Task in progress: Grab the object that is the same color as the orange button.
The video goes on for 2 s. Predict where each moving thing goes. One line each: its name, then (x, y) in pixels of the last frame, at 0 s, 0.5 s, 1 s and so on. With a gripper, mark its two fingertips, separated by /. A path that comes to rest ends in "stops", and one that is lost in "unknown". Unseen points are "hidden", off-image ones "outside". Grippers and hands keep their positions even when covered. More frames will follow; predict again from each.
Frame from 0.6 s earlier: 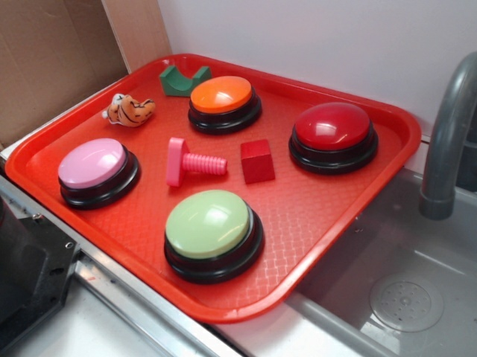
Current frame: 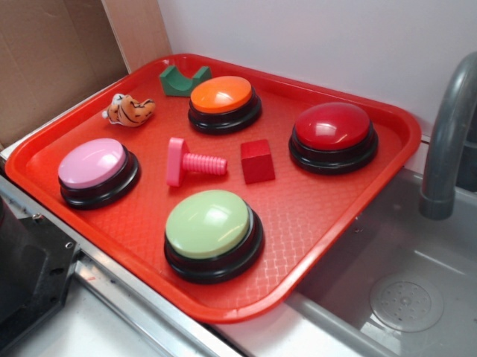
orange striped plush tiger: (129, 111) (129, 111) (132, 110) (135, 109) (138, 108)
robot's right gripper: outside (56, 14)/(119, 7) (54, 65)/(108, 48) (87, 113)/(134, 96) (125, 125)/(165, 111)

